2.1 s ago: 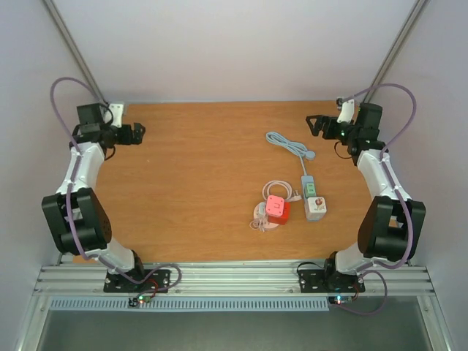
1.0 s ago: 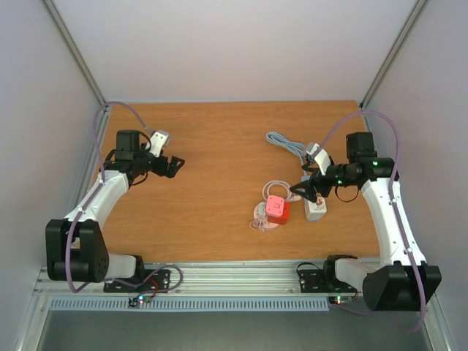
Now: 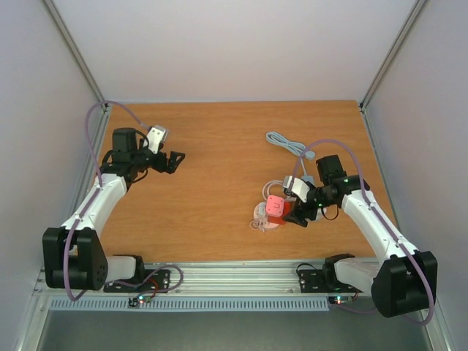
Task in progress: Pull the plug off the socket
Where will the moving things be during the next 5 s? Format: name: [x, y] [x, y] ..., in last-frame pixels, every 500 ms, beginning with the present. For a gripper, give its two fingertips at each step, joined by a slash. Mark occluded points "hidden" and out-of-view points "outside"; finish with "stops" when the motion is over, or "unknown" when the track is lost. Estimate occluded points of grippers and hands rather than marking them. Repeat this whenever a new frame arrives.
pink square plug adapter: [275, 205] [273, 205] [271, 204] [265, 203] [239, 199] [215, 188] [211, 184] stops
red cube plug adapter: [279, 212] [276, 212] [274, 211] [268, 210] [242, 206] [219, 195] [215, 192] stops
round pink socket with cord: [268, 214] [266, 213] [264, 213] [258, 212] [234, 209] [213, 196] [209, 193] stops
robot's left gripper: [163, 145]/[184, 155] [164, 146]/[185, 156] [158, 143]/[181, 150] [153, 141]/[177, 147] [167, 149]/[187, 160] [172, 148]/[190, 157] [175, 158]/[190, 164] [193, 181]/[205, 185] [196, 190]/[211, 189] [200, 195]/[217, 193] [199, 189]/[215, 188]
robot's right gripper: [283, 220]/[285, 193] [282, 223]/[283, 198] [279, 221]/[279, 201] [270, 218]/[270, 200] [242, 215]/[243, 197] [216, 203]/[222, 187] [210, 203]/[220, 182] [219, 211]/[226, 188] [215, 207]/[222, 184] [213, 207]/[220, 185] [212, 204]/[218, 186]

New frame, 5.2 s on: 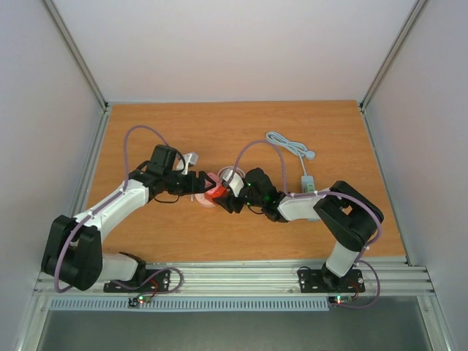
pink square plug adapter: [211, 182] [211, 182] [211, 182] [211, 182] [211, 182] [210, 181] [208, 178] [207, 172] [205, 166] [208, 168] [213, 173]
robot's left gripper: [200, 187]/[215, 184] [203, 183]/[214, 181] [206, 182]/[214, 182] [210, 178]/[217, 180] [210, 177]/[214, 179] [209, 177]/[214, 178] [209, 176]/[213, 177] [209, 167]/[213, 168] [200, 161]/[204, 162] [204, 160]/[206, 163] [212, 168]/[212, 171]
robot's right gripper: [213, 203]/[218, 186] [213, 203]/[218, 186] [212, 203]/[218, 186] [212, 203]/[217, 186] [210, 202]/[216, 185] [208, 202]/[214, 185] [207, 200]/[213, 184] [207, 201]/[213, 184] [203, 202]/[210, 178] [218, 193]/[223, 169] [229, 187]/[233, 167]

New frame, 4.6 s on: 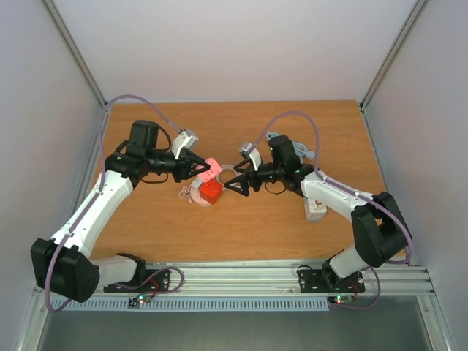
pink square plug adapter: [209, 170] [215, 174] [216, 174] [216, 173] [215, 172] [215, 172] [207, 162] [170, 140] hidden hidden hidden
robot's left gripper: [207, 163]/[209, 166] [213, 167]/[213, 170] [214, 167]/[214, 169] [214, 167]/[214, 169] [214, 166]/[215, 168] [216, 167]/[216, 170] [205, 156]/[207, 157] [167, 131]/[171, 133] [135, 133]/[140, 135] [130, 139]/[134, 141] [130, 136]/[133, 139]

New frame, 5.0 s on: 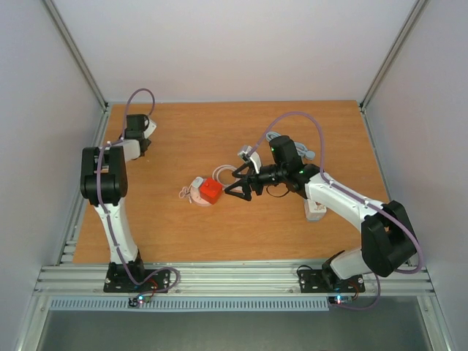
red cube plug adapter: [211, 191] [211, 191] [210, 191] [210, 190] [209, 190] [213, 197] [218, 208] [221, 213] stops
round pink socket with cord: [203, 192] [203, 192] [203, 192] [203, 192] [203, 192] [207, 201] [211, 212] [213, 218] stops
robot's left gripper: [130, 136]/[133, 139] [127, 134]/[144, 145] [135, 124]/[158, 139] [151, 141]/[171, 155] [160, 148]/[177, 162] [172, 165]/[181, 184] [180, 180]/[181, 199] [197, 196]/[195, 212] [202, 199]/[200, 216] [207, 202]/[204, 219] [207, 205]/[205, 217]
robot's right gripper: [227, 196]/[229, 173] [226, 194]/[230, 172] [217, 196]/[225, 174] [202, 202]/[211, 179] [204, 205]/[211, 184] [210, 208]/[215, 192] [218, 220]/[219, 203] [221, 225]/[220, 207] stops

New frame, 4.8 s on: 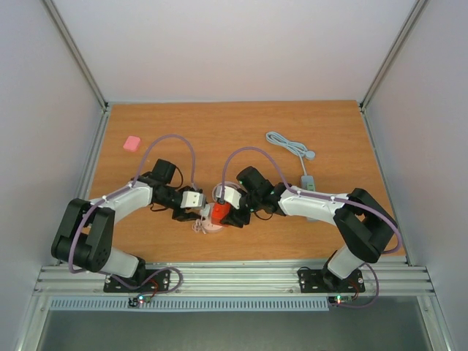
red cube plug adapter: [221, 214] [221, 214] [223, 214] [225, 214] [227, 212] [228, 210] [227, 206] [226, 204] [233, 195] [236, 175] [233, 162]
round pink socket with cord: [214, 219] [214, 219] [217, 219] [219, 219] [221, 218] [222, 216] [224, 213] [224, 211] [224, 206] stops
robot's left gripper: [207, 204]/[204, 219] [207, 206]/[205, 218] [209, 205]/[207, 217] [211, 206]/[209, 218] [213, 203]/[211, 215] [214, 202]/[213, 213] [216, 201]/[215, 212] [217, 197]/[216, 208] [211, 191]/[212, 208] [204, 164]/[210, 189] [210, 149]/[221, 175]
robot's right gripper: [221, 225]/[220, 207] [221, 225]/[220, 207] [223, 226]/[222, 208] [224, 224]/[224, 206] [226, 222]/[226, 205] [228, 223]/[228, 204] [229, 220]/[230, 202] [224, 215]/[225, 197] [231, 206]/[232, 188] [237, 187]/[240, 172] [231, 168]/[237, 157]

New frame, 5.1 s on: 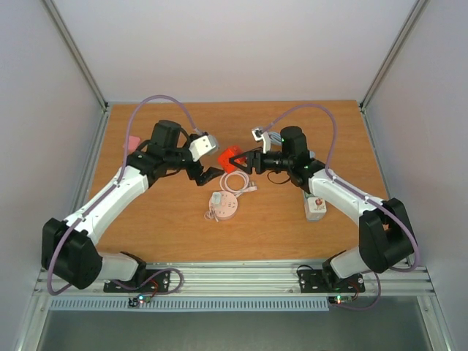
red cube plug adapter: [231, 159] [230, 157] [228, 158] [225, 157] [204, 149] [171, 145] [151, 145] hidden hidden hidden [151, 143]
robot's left gripper: [211, 147]/[223, 172] [219, 148]/[232, 172] [222, 150]/[234, 169] [223, 153]/[233, 167] [195, 146]/[208, 156] [160, 144]/[174, 149] [144, 147]/[159, 151] [142, 144]/[163, 150] [144, 137]/[166, 146] [174, 145]/[188, 164] [194, 166]/[196, 185]
robot's right gripper: [229, 165]/[236, 156] [228, 162]/[234, 156] [227, 163]/[233, 159] [227, 162]/[234, 158] [231, 161]/[242, 153] [235, 167]/[247, 151] [236, 175]/[246, 157] [237, 178]/[246, 159] [237, 183]/[246, 165] [238, 186]/[246, 166] [240, 189]/[244, 175]

